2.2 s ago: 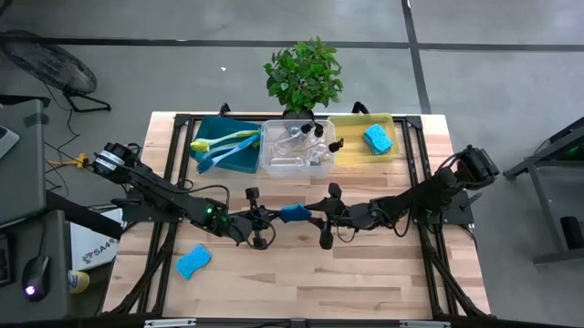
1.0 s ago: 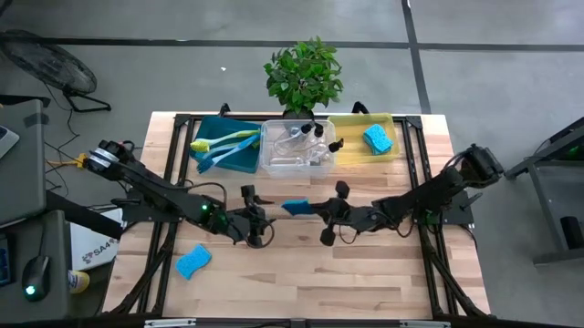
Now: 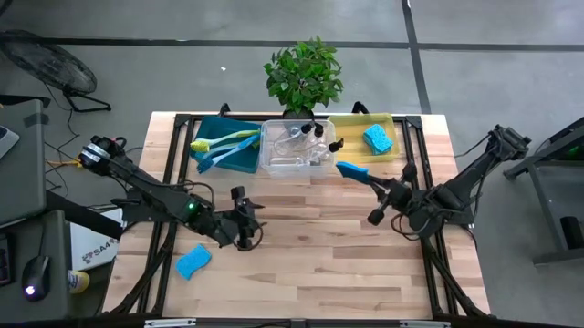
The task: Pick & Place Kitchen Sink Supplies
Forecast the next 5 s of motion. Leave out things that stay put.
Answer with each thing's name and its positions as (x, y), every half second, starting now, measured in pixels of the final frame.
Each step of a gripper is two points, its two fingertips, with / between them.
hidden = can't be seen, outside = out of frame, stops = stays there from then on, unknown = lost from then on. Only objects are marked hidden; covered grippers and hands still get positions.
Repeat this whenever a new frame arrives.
blue sponge: (353, 171) (353, 164) (360, 157) (366, 151) (371, 145) (369, 139) (366, 134) (365, 134) (366, 135) (364, 138) (351, 141)
robot's left gripper: (264, 206)/(266, 220) (285, 207)/(284, 221) (270, 194)/(267, 207) (246, 185)/(244, 199) (244, 188)/(241, 201) (240, 187)/(237, 201) stops
robot's right gripper: (365, 176)/(365, 176) (364, 169)/(364, 169) (372, 152)/(372, 152) (368, 154)/(368, 154) (369, 150)/(369, 150) (361, 141)/(361, 141) (362, 137)/(362, 137) (361, 140)/(361, 140) (362, 142)/(362, 139) (362, 145)/(362, 137) (363, 140)/(364, 131)

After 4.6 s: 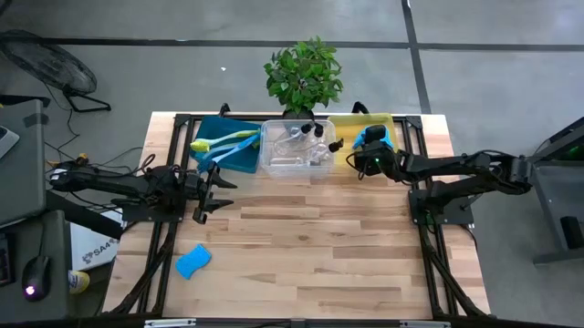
blue sponge: (363, 138) (348, 141) stops
robot's left gripper: (236, 187)/(233, 201) (236, 187)/(233, 201) (236, 188)/(233, 201) (237, 190)/(233, 203) (237, 194)/(232, 207) (237, 192)/(234, 204) (221, 204)/(222, 214) (202, 229)/(204, 239) (193, 242)/(198, 251) (194, 245)/(200, 254) (197, 250)/(198, 251)
robot's right gripper: (361, 144)/(362, 136) (364, 138)/(365, 129) (369, 133)/(373, 125) (358, 144)/(364, 136) (342, 167)/(349, 158) (340, 194)/(346, 184) stops

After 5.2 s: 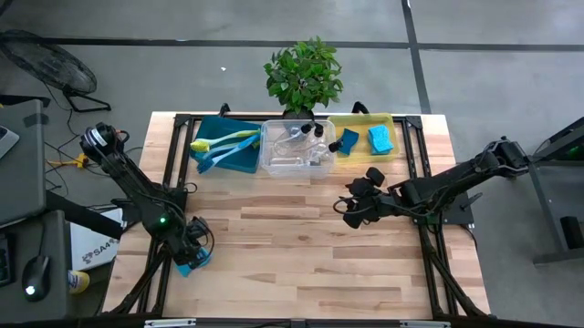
blue sponge: (193, 259) (205, 260) (229, 235) (252, 210) (265, 183) (271, 166) (275, 163) (276, 162) (276, 162) (275, 162) (281, 161)
robot's left gripper: (198, 251)/(198, 251) (209, 250)/(209, 250) (238, 238)/(238, 238) (248, 204)/(248, 204) (260, 171)/(260, 171) (264, 157)/(264, 157) (266, 153)/(266, 153) (267, 154)/(267, 154) (267, 154)/(267, 154) (269, 156)/(270, 157) (270, 157)/(274, 166)
robot's right gripper: (339, 197)/(345, 187) (339, 197)/(344, 187) (337, 197)/(342, 187) (321, 199)/(326, 188) (303, 197)/(309, 186) (294, 195)/(301, 183) (287, 183)/(295, 172) (282, 180)/(289, 168) (283, 176)/(288, 168) (286, 172)/(286, 171) (291, 169)/(291, 168)

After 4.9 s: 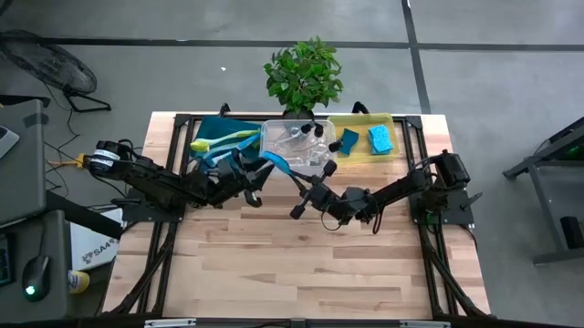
blue sponge: (277, 163) (296, 155) (348, 144) (367, 135) (363, 127) (357, 132) (352, 135) (352, 135) (352, 135) (357, 138) (362, 143)
robot's left gripper: (271, 158)/(273, 165) (257, 145)/(267, 158) (237, 151)/(250, 165) (235, 166)/(242, 183) (241, 184)/(240, 202) (241, 173)/(239, 191) (231, 174)/(228, 193) (227, 173)/(224, 191) (228, 177)/(226, 194) (229, 179)/(227, 195) (231, 182)/(229, 198)
robot's right gripper: (289, 170)/(289, 170) (304, 165)/(304, 165) (358, 158)/(358, 158) (379, 141)/(379, 141) (368, 135)/(368, 135) (362, 139)/(362, 139) (359, 140)/(359, 140) (358, 141)/(358, 141) (357, 142)/(358, 142) (355, 138)/(360, 138) (354, 147)/(357, 144)

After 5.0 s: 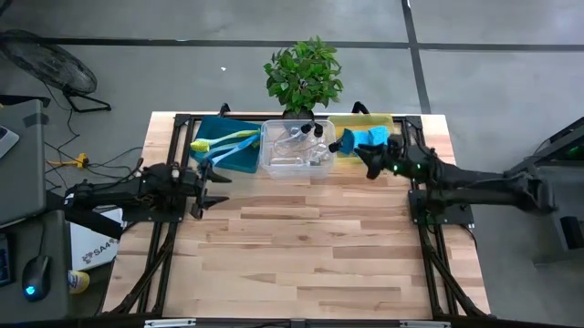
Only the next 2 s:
robot's right gripper: (354, 147)/(357, 144) (344, 173)/(349, 167) (352, 176)/(354, 170) stops

